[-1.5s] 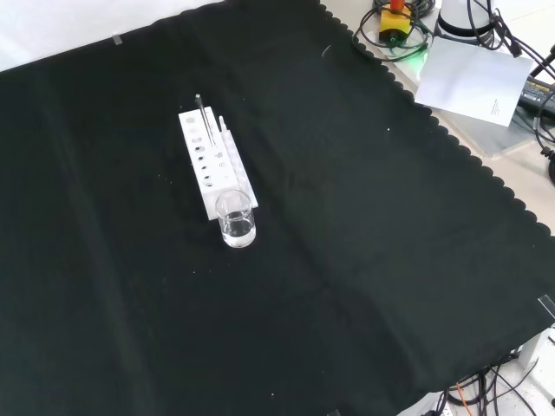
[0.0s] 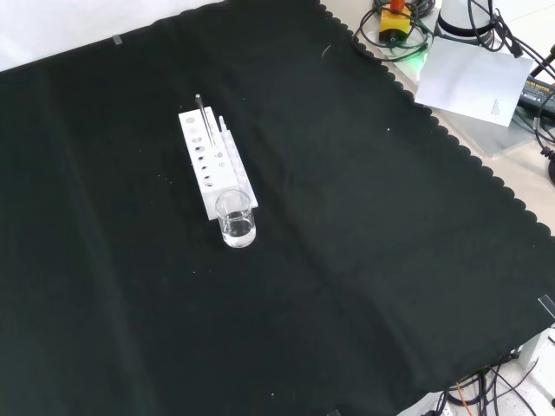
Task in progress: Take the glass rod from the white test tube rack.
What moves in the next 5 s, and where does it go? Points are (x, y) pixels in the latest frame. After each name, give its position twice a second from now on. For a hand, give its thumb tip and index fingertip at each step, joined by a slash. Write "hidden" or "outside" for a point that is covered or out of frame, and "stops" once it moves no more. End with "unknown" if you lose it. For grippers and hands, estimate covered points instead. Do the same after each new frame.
white five-fingered robot hand: outside outside (265, 14)/(176, 2) (245, 42)/(162, 18) (235, 70)/(158, 52) (230, 90)/(156, 76) (225, 100)/(159, 91) (220, 103)/(166, 99) (215, 107)/(173, 107) (213, 109)/(180, 111) (211, 110)/(188, 112)

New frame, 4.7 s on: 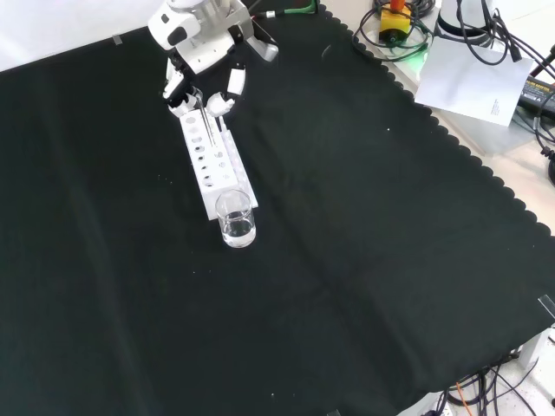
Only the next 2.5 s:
clear glass rod: (209, 133) (209, 133) (210, 131) (210, 116) (217, 88) (224, 63)
white five-fingered robot hand: (213, 110)/(183, 112) (209, 110)/(192, 112) (210, 108)/(197, 110) (212, 89)/(197, 91) (223, 56)/(206, 56) (234, 27)/(215, 25)

